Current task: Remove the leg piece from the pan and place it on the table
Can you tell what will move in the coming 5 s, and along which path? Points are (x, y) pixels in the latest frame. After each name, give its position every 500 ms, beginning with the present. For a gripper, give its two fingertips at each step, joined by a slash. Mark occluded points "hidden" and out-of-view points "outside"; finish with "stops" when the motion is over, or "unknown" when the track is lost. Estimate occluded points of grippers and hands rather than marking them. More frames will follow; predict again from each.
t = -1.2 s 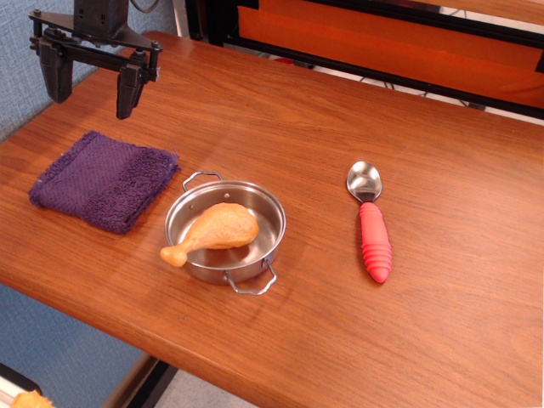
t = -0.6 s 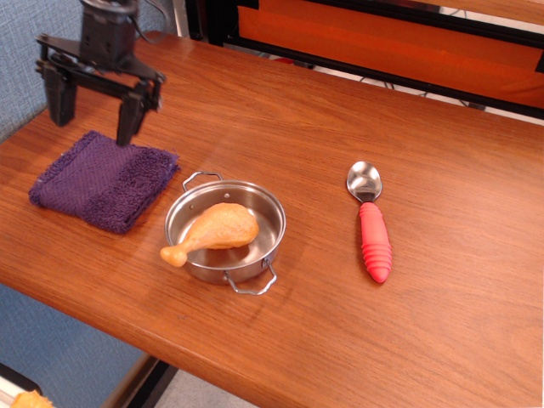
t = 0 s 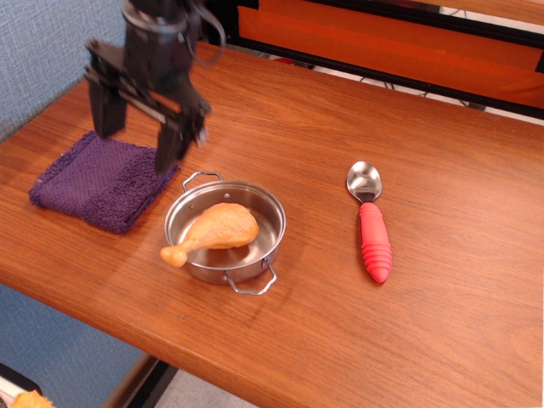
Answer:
orange toy chicken drumstick: (216, 231) (216, 231) (216, 231) (215, 230) (214, 229) (215, 228) (218, 224) (223, 208) (248, 193) (318, 218) (375, 258)
black robot gripper: (105, 137)/(162, 172) (153, 179)/(199, 219) (176, 198)/(215, 240) (179, 209)/(216, 251) (182, 219)/(218, 260) (185, 226)/(220, 266) (186, 227)/(216, 262) (185, 221)/(207, 246) (204, 202)/(226, 233) (271, 216)/(288, 256) (320, 252)/(334, 289)

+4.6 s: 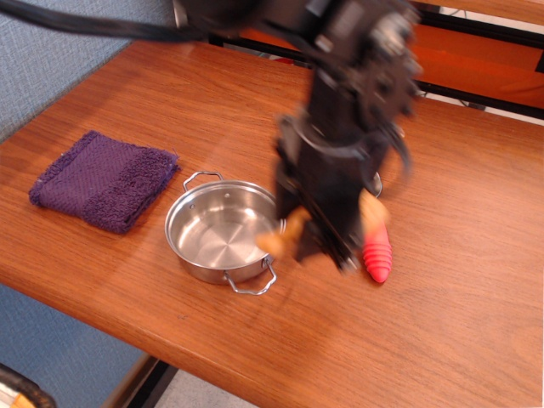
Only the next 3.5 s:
orange toy chicken drumstick: (332, 224) (385, 266) (439, 309) (458, 329) (459, 337) (460, 344) stops
black robot gripper: (284, 219)/(301, 260) (329, 260)/(342, 297) (374, 300)/(383, 333) (379, 304)/(388, 343) (340, 246)/(355, 301) (307, 195)/(331, 258) (301, 168)/(346, 215) (295, 142)/(360, 172)

